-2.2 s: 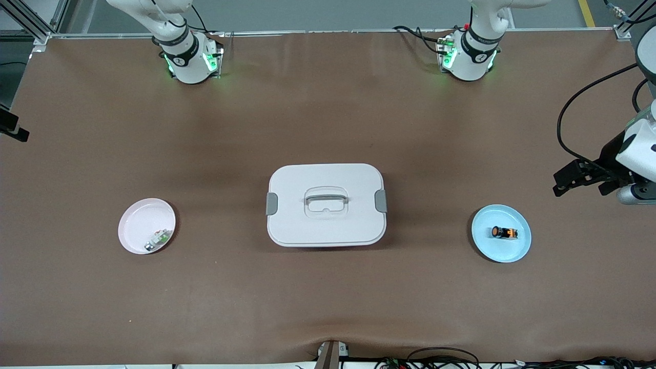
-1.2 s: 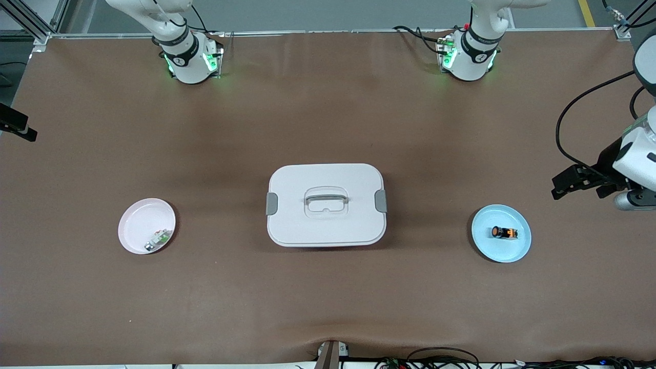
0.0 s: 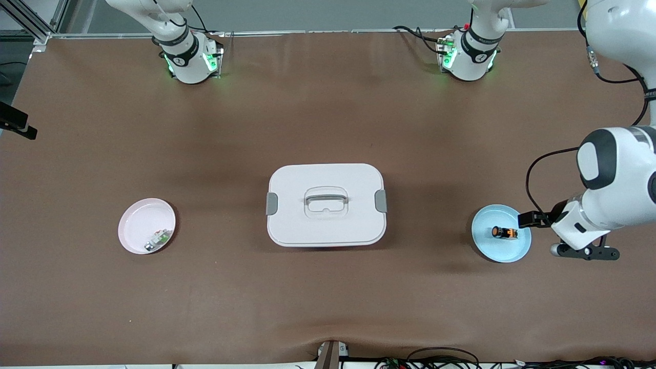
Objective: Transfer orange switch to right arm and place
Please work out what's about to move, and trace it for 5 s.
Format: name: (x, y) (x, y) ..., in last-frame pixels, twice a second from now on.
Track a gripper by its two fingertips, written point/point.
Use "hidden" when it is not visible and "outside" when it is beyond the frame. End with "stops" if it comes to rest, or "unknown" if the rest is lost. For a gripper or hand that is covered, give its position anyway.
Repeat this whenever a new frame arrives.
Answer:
orange and black switch: (504, 233) (504, 233) (504, 233) (504, 233) (504, 233) (504, 233) (504, 233) (504, 233) (507, 223) (509, 213) (502, 183)
robot's left gripper: (521, 225)/(554, 228) (508, 227)/(538, 231) (505, 228)/(533, 233) (497, 230)/(524, 234) (495, 231)/(522, 235) (492, 231)/(519, 235) (491, 232)/(518, 236) (493, 233)/(512, 236) (495, 231)/(514, 234) (501, 214)/(521, 212) (492, 185)/(512, 179)

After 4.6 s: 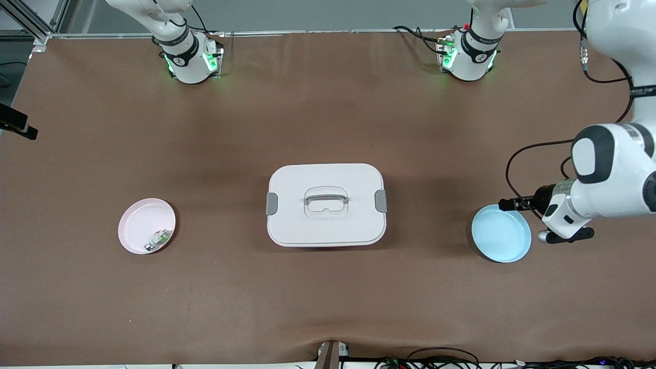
orange and black switch: (509, 205) (500, 178) (473, 154) (408, 138) (338, 134) (284, 135) (265, 138) (260, 138) stops
robot's left gripper: (501, 207)/(521, 204) (492, 180)/(511, 173) (462, 161)/(478, 147) (396, 153)/(409, 134) (318, 151)/(327, 128) (279, 154)/(283, 129) (261, 158)/(261, 134) stops
robot's right gripper: outside/(35, 136) outside/(29, 136) outside/(21, 140) outside/(31, 144) (31, 156)/(62, 151) (68, 159)/(87, 153) (141, 139)/(163, 128) (193, 141)/(217, 132) (228, 154)/(251, 147) (238, 151)/(261, 144) (245, 148)/(268, 141)

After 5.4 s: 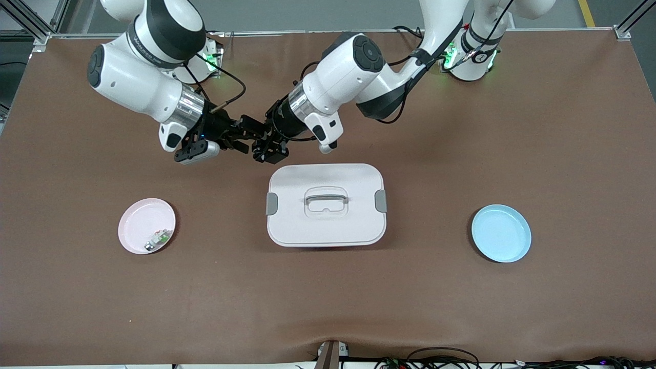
orange and black switch: (259, 138) (259, 138) (259, 139) (248, 148) (229, 163) (182, 176) (149, 188) (142, 209) (143, 217) (139, 220) (138, 222)
robot's left gripper: (258, 159)/(259, 136) (258, 159)/(258, 136) (258, 159)/(259, 137) (258, 163)/(260, 133) (273, 170)/(273, 138) (315, 167)/(321, 136) (390, 156)/(413, 135) (467, 151)/(497, 146) (516, 168)/(558, 167) (559, 183)/(603, 184) (570, 191)/(613, 190)
robot's right gripper: (249, 150)/(272, 142) (263, 150)/(274, 146) (263, 150)/(274, 146) (262, 152)/(272, 148) (242, 160)/(252, 155) (178, 178)/(188, 169) (142, 193)/(151, 182) (136, 217)/(144, 207) (142, 229)/(147, 217) (131, 230)/(137, 219) (133, 231)/(138, 220)

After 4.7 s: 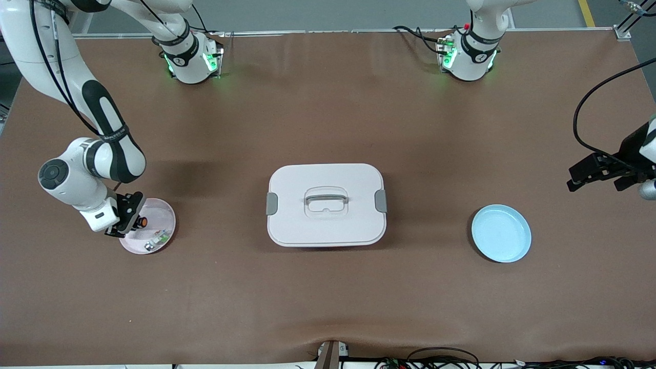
robot's left gripper: (571, 188)/(615, 187) (569, 191)/(612, 191) (561, 192)/(604, 192) (560, 181)/(604, 181) (545, 160)/(588, 162) (560, 162)/(605, 162) (571, 168)/(618, 170) (564, 176)/(610, 178) (558, 173)/(603, 176) stops
robot's right gripper: (132, 230)/(137, 219) (133, 231)/(139, 220) (134, 232)/(140, 221) (130, 236)/(140, 218) (125, 236)/(138, 211) (104, 227)/(123, 202) (72, 212)/(99, 192) (41, 194)/(75, 181) (9, 177)/(48, 174) outside/(28, 162) outside/(39, 142)

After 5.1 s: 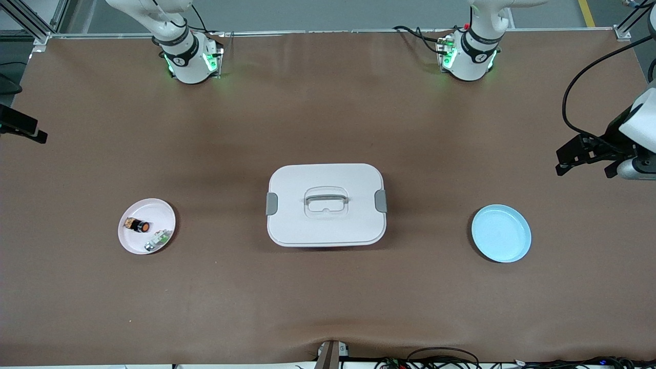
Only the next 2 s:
robot's right gripper: (1, 140)/(44, 139) (7, 139)/(51, 138) (11, 140)/(54, 139) stops

